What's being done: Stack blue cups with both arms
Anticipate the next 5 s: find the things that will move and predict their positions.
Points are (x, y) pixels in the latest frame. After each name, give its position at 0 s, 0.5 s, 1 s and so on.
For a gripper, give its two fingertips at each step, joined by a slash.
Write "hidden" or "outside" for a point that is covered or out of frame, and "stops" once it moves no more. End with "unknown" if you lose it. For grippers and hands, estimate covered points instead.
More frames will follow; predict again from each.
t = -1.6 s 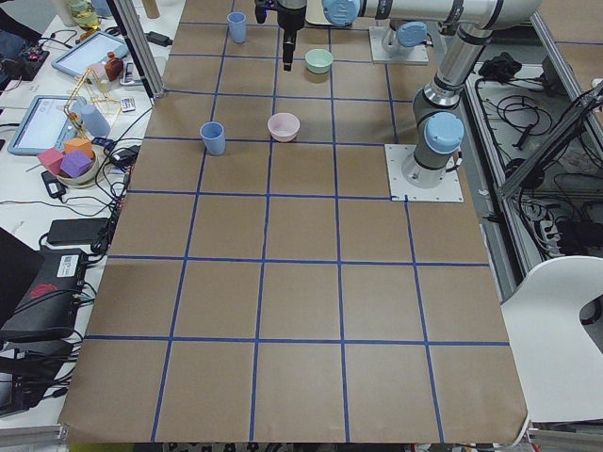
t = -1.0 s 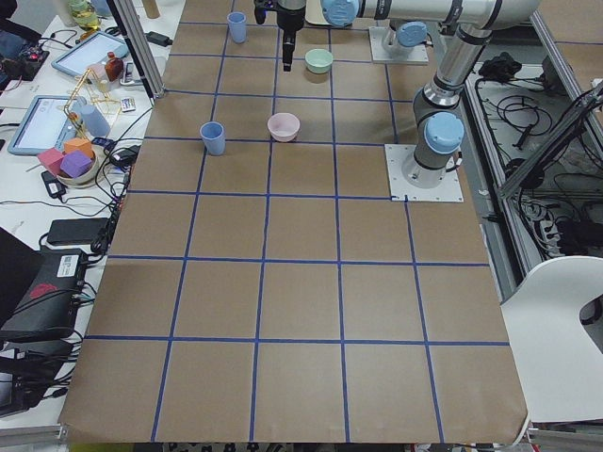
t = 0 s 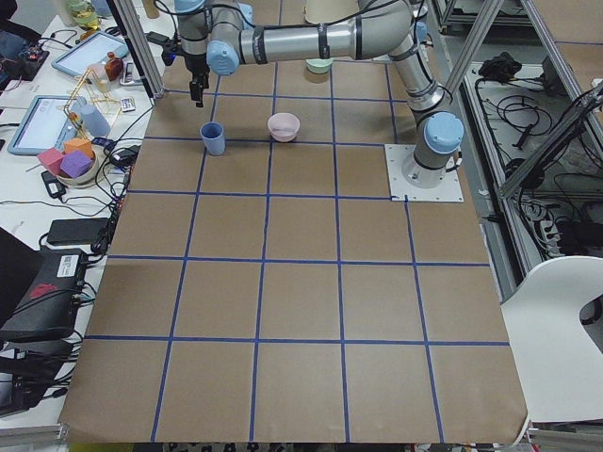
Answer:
blue plastic cup: (213, 138) (213, 138) (212, 138) (214, 134) (232, 111) (250, 88) (253, 84) stops
robot's left gripper: (201, 107)/(206, 90) (201, 130)/(205, 112) (212, 133)/(213, 124) (214, 108)/(214, 107) (240, 68)/(241, 67) (253, 75)/(253, 74) (258, 70)/(259, 58) (277, 53)/(279, 35) (282, 63)/(284, 44) (281, 69)/(283, 50) (283, 71)/(285, 52)
robot's right gripper: outside outside outside outside outside outside outside outside outside (232, 5)/outside (237, 15)/(240, 6)

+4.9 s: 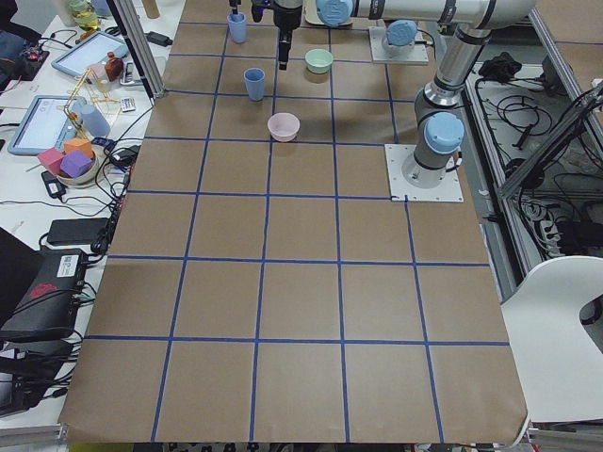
blue plastic cup: (237, 27) (237, 27) (237, 26) (237, 20) (240, 30) (244, 44) (251, 58) (251, 62) (252, 65) (253, 69) (253, 73)
robot's right gripper: (236, 14)/(240, 4) (239, 20)/(242, 13) (240, 18)/(240, 18) (238, 10)/(239, 10) (243, 26)/(243, 25) (251, 44)/(251, 44) (253, 51)/(254, 50) (254, 53)/(254, 52) (255, 58)/(256, 56) (253, 57)/(255, 49) (247, 16)/(249, 6)

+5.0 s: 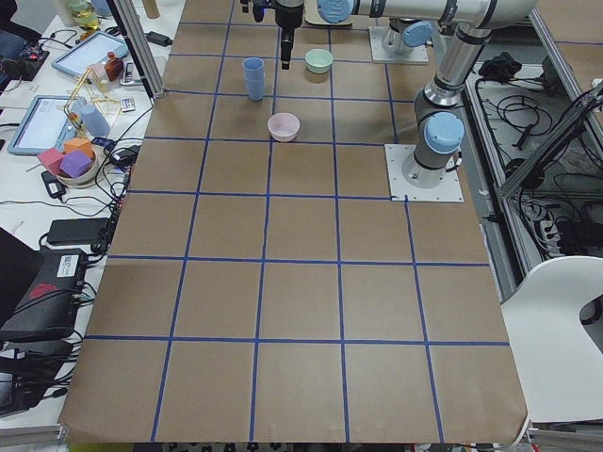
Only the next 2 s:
robot's right gripper: (247, 16)/(249, 6) outside outside outside outside

